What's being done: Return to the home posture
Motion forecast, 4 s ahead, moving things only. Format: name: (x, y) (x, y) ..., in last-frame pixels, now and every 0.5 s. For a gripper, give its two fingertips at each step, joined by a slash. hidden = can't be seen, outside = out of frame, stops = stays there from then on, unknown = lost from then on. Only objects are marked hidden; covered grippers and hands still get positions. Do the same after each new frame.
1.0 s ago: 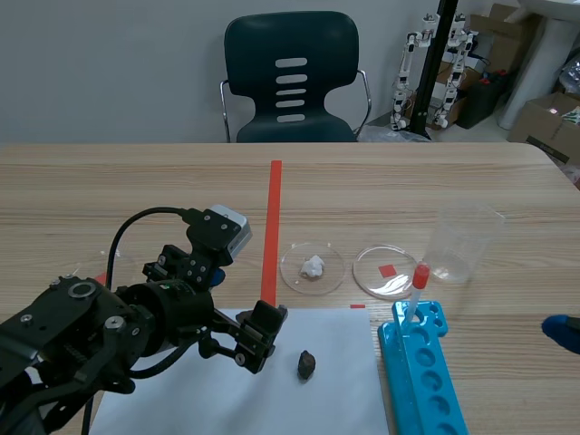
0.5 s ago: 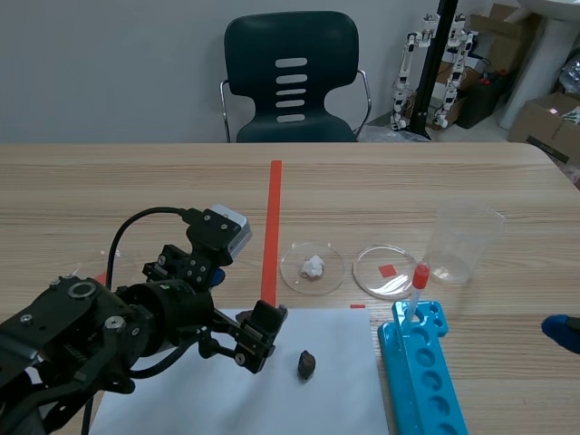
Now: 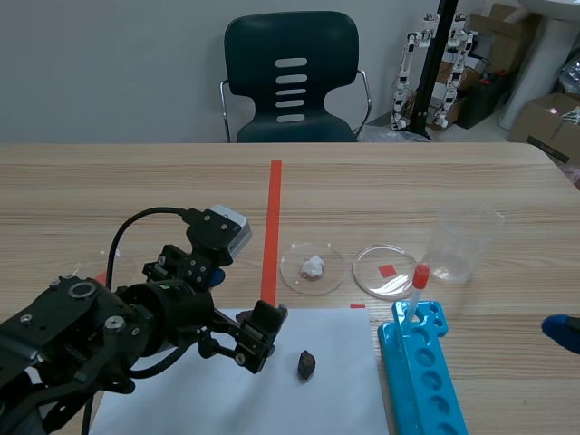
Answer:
robot's left gripper: (227, 282)/(279, 310) (207, 301)/(259, 334) (122, 263)/(189, 309) (95, 236)/(182, 322) (88, 241)/(178, 324) stops

